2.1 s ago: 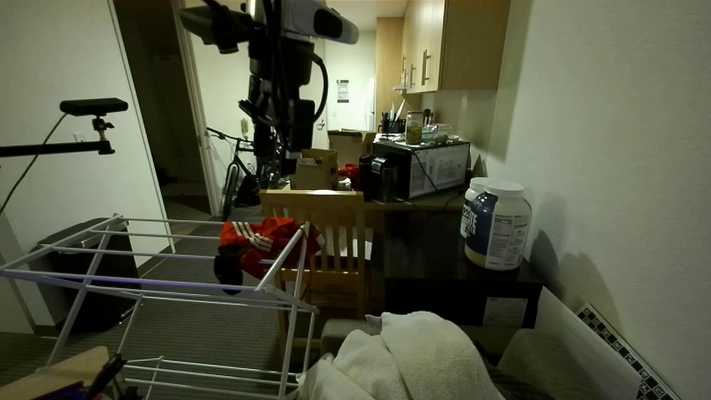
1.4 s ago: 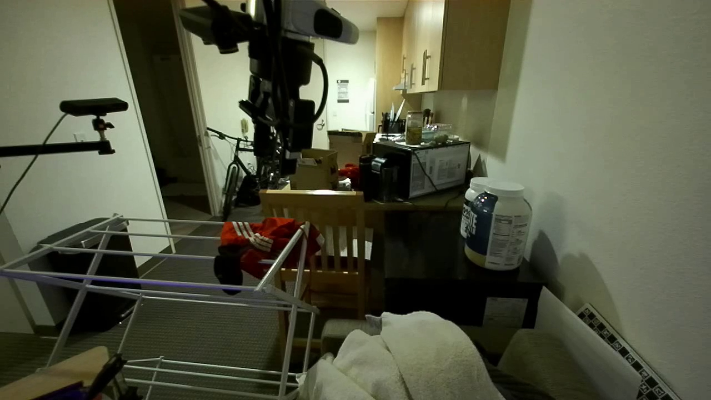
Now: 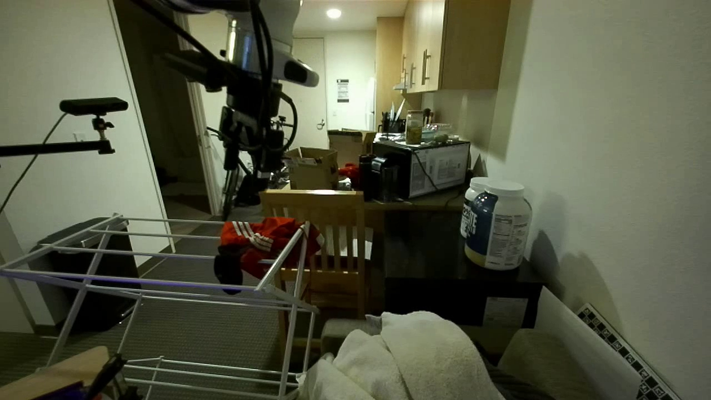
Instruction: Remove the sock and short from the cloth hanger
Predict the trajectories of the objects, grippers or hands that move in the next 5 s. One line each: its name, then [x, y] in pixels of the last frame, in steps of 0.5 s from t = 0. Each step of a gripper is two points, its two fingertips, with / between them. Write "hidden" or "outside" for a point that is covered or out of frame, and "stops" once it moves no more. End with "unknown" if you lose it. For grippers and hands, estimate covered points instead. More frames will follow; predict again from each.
gripper: [258, 191]/[233, 171] [240, 209]/[213, 194] [244, 230]/[216, 219] [250, 228]/[223, 219] [245, 237]/[218, 230] [256, 241]/[228, 237] [255, 253]/[226, 248] [251, 253]/[222, 249] [250, 253]/[222, 248] [248, 244]/[220, 238] [245, 245]/[217, 239]

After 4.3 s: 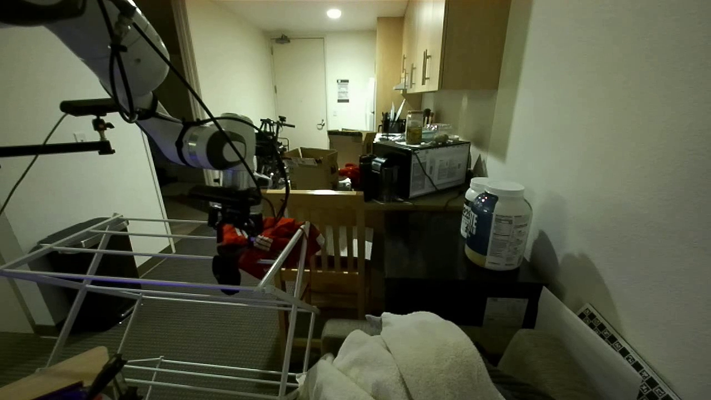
black sock: [227, 270] [227, 269] [226, 269] [223, 270] [217, 270] [214, 269] [227, 263] [244, 257] [263, 248] [283, 242] [300, 246]
gripper: [250, 248]/[222, 243] [245, 244]/[218, 238] [244, 247]/[217, 240] [241, 255]/[214, 249] [236, 257]/[221, 254] [230, 260]/[227, 259] [242, 255]/[239, 254] [262, 247]/[259, 246] [280, 236]/[278, 235] [300, 231]/[297, 230] [318, 236]/[316, 235]

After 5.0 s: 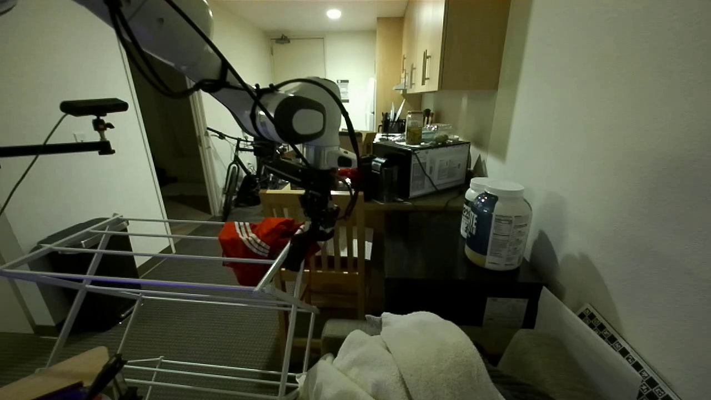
black sock: [300, 246] [327, 243] [351, 241] [352, 239] [369, 227] hidden hidden hidden hidden hidden hidden
gripper: [318, 236]/[316, 235] [334, 239]/[332, 238] [366, 228]/[364, 227] [367, 227]/[365, 226] [378, 217]/[375, 216] [427, 196]/[416, 192] [432, 206]/[414, 198] [397, 218]/[380, 209] [356, 230]/[340, 221] [328, 237]/[311, 227] [306, 239]/[290, 230]

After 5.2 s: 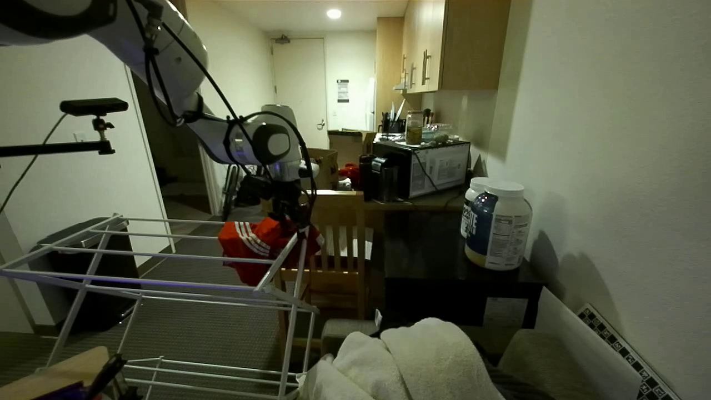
red shorts with white stripes: [267, 249] [267, 249] [267, 249] [267, 249] [267, 249] [268, 249] [269, 249] [273, 247] [288, 238] [315, 237] [358, 266]
gripper: [301, 239]/[285, 230] [290, 241]/[275, 231] [279, 242]/[265, 232] [273, 240]/[259, 229] [272, 242]/[259, 230] [274, 245]/[265, 237] [275, 241]/[272, 238] [280, 235]/[278, 233] [303, 217]/[301, 215] [333, 216]/[331, 215] [364, 225]/[361, 224]

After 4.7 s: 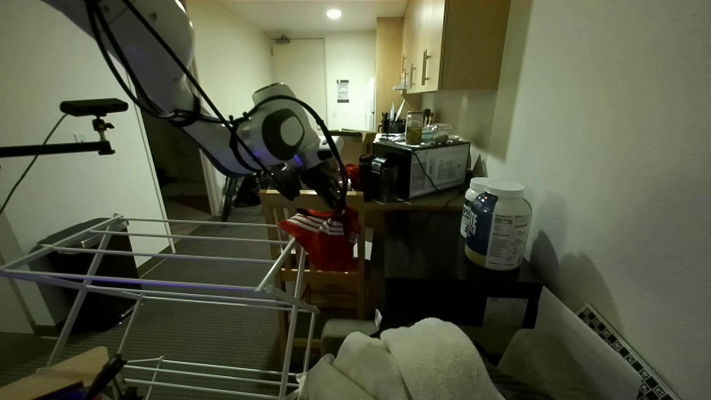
red shorts with white stripes: [323, 238] [375, 279] [406, 302] [436, 323] [465, 344] stops
gripper: [344, 220]/[342, 218] [373, 226]/[371, 224] [409, 222]/[407, 220] [463, 200]/[460, 198] [430, 220]/[424, 212] [365, 232]/[354, 219] [320, 224]/[303, 215] [295, 208]/[271, 203] [267, 210]/[234, 206] [262, 221]/[226, 215] [262, 221]/[226, 215]

